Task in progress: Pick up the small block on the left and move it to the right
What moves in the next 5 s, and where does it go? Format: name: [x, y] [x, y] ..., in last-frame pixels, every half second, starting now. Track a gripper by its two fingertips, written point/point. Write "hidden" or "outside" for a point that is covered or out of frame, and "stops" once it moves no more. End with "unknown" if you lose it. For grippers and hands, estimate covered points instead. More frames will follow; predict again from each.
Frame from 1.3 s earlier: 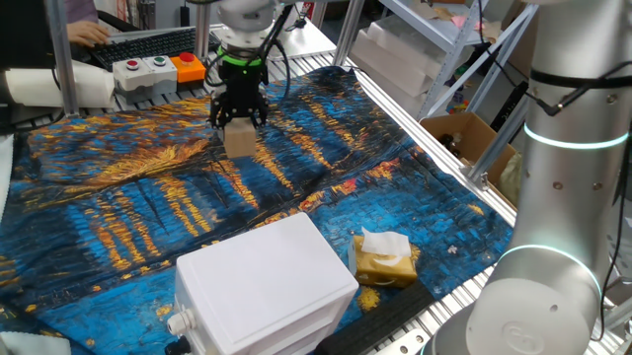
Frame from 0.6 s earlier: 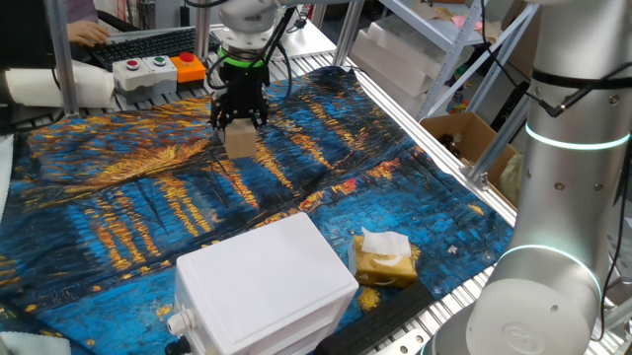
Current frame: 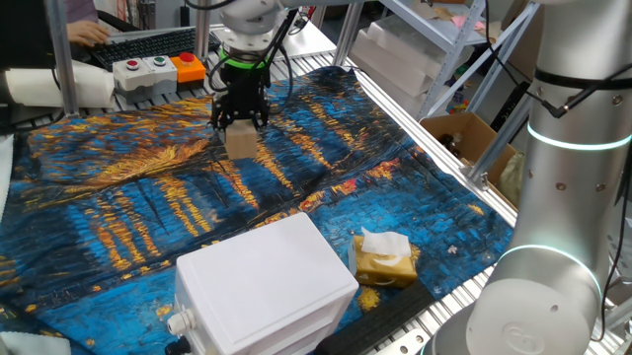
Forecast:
small wooden block: [241, 140] [227, 178] stops
gripper: [224, 142]/[250, 140] [224, 143]/[251, 142] [216, 140]/[260, 138] [220, 142]/[256, 140] [220, 142]/[255, 141] [221, 135]/[264, 135] [235, 128]/[269, 129] [248, 123]/[280, 123] [260, 121]/[290, 122] [267, 122]/[295, 121] [270, 123]/[298, 120]

